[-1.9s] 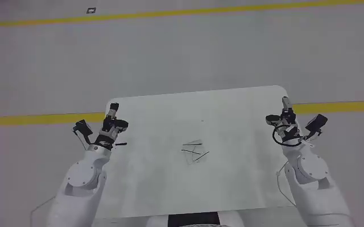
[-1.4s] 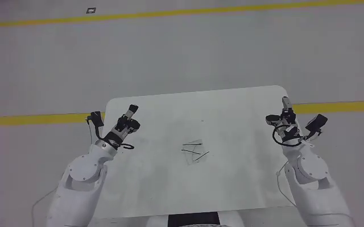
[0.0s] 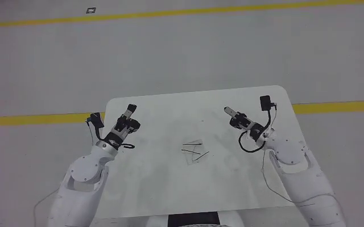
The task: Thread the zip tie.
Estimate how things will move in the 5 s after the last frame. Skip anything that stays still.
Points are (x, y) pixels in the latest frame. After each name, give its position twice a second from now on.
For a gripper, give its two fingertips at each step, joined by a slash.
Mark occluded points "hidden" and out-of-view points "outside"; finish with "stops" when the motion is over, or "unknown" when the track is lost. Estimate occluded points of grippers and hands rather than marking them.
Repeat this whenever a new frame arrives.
robot's right gripper: (225, 108)/(233, 119) (193, 133)/(209, 127) (190, 147)/(208, 136) (186, 160)/(202, 140) (184, 165)/(197, 141) (188, 167)/(199, 141) (186, 165)/(197, 138) (189, 157)/(195, 143) (189, 157)/(193, 145) (189, 157)/(191, 148) (190, 155)/(191, 150)

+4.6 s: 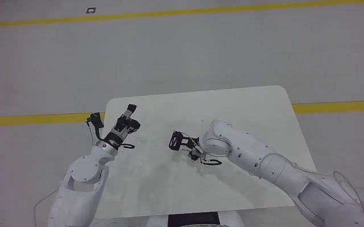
black zip tie: (191, 152) (191, 152) (191, 152) (191, 151) (190, 148) (187, 143) (185, 140) (184, 136) (184, 133) (183, 130) (183, 126)
robot's right gripper: (189, 158)/(191, 149) (190, 155)/(191, 150) (189, 154)/(191, 149) (189, 153)/(190, 150) (189, 149)/(189, 149) (186, 142)/(186, 142) (182, 141)/(182, 141) (182, 135)/(182, 135) (182, 130)/(182, 130) (182, 129)/(182, 130) (181, 123)/(181, 123)

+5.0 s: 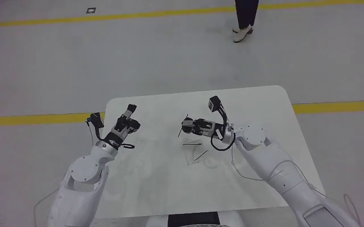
black zip tie: (183, 126) (182, 122) (181, 119) (179, 114) (177, 110) (176, 106) (178, 102) (178, 103) (176, 107) (174, 112) (174, 113)
robot's left gripper: (135, 122)/(133, 105) (135, 122)/(133, 105) (135, 122)/(133, 105) (135, 122)/(133, 105) (135, 122)/(133, 105) (136, 121)/(136, 106) (135, 116)/(158, 125) (139, 113)/(167, 133) (142, 110)/(168, 136) (148, 104)/(170, 133) (151, 104)/(171, 133)
robot's right gripper: (181, 123)/(181, 123) (181, 118)/(181, 118) (181, 118)/(181, 118) (177, 116)/(177, 116) (174, 107)/(174, 107) (176, 104)/(176, 104) (178, 99)/(178, 100) (177, 101)/(178, 102) (176, 104)/(176, 104) (173, 111)/(174, 111) (173, 112)/(173, 112)

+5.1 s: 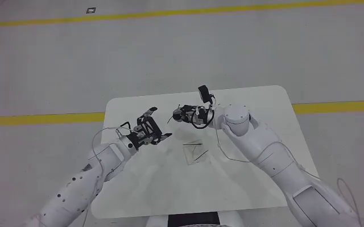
black zip tie: (173, 113) (173, 113) (172, 114) (171, 115) (170, 116) (170, 116) (169, 116) (166, 112) (160, 112) (148, 109) (146, 108)
robot's left gripper: (152, 105)/(171, 134) (161, 113)/(169, 127) (164, 117)/(168, 124) (165, 117)/(167, 121) (165, 117)/(168, 121) (166, 119)/(167, 119) (166, 119)/(166, 119) (161, 115)/(161, 116) (157, 116)/(157, 116) (145, 114)/(145, 114) (145, 114)/(145, 114)
robot's right gripper: (173, 112)/(173, 112) (173, 112)/(173, 112) (171, 113)/(171, 113) (171, 113)/(171, 113) (170, 114)/(170, 114) (170, 114)/(170, 114) (168, 108)/(172, 118) (175, 97)/(183, 119) (178, 96)/(187, 117) stops

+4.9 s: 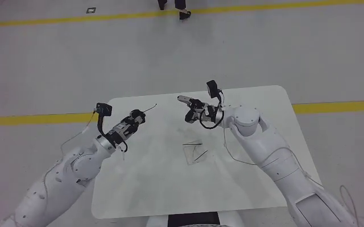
black zip tie: (148, 110) (136, 104) (130, 109) (132, 118) (136, 124) (139, 125) stops
robot's left gripper: (144, 113)/(144, 113) (130, 107)/(130, 107) (122, 116)/(122, 116) (126, 120)/(126, 120) (129, 128)/(128, 128) (131, 128)/(131, 128) stops
robot's right gripper: (178, 96)/(187, 117) (178, 96)/(187, 117) (178, 96)/(187, 117) (177, 98)/(186, 117) (163, 102)/(173, 115) (158, 107)/(165, 120) (155, 111)/(161, 123) (151, 118)/(153, 122) (151, 123)/(153, 125) stops

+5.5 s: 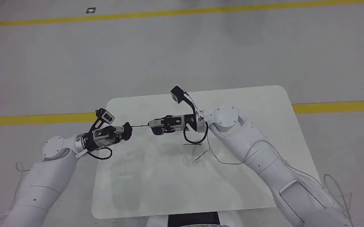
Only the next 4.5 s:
black zip tie: (140, 126) (140, 126) (140, 126) (140, 126) (140, 128) (140, 130) (139, 132) (139, 133) stops
robot's left gripper: (132, 128)/(132, 128) (132, 128)/(132, 128) (132, 128)/(132, 128) (133, 129)/(132, 128) (136, 137)/(119, 121) (141, 141)/(124, 126) (144, 139)/(127, 125) (146, 139)/(128, 124) (146, 136)/(138, 129) (145, 135)/(142, 132)
robot's right gripper: (148, 124)/(152, 128) (148, 125)/(150, 127) (149, 125)/(150, 125) (150, 125)/(150, 125) (151, 122)/(151, 122) (149, 127)/(149, 127) (146, 130)/(146, 130) (145, 131)/(145, 131) (145, 134)/(145, 134) (145, 135)/(146, 135)

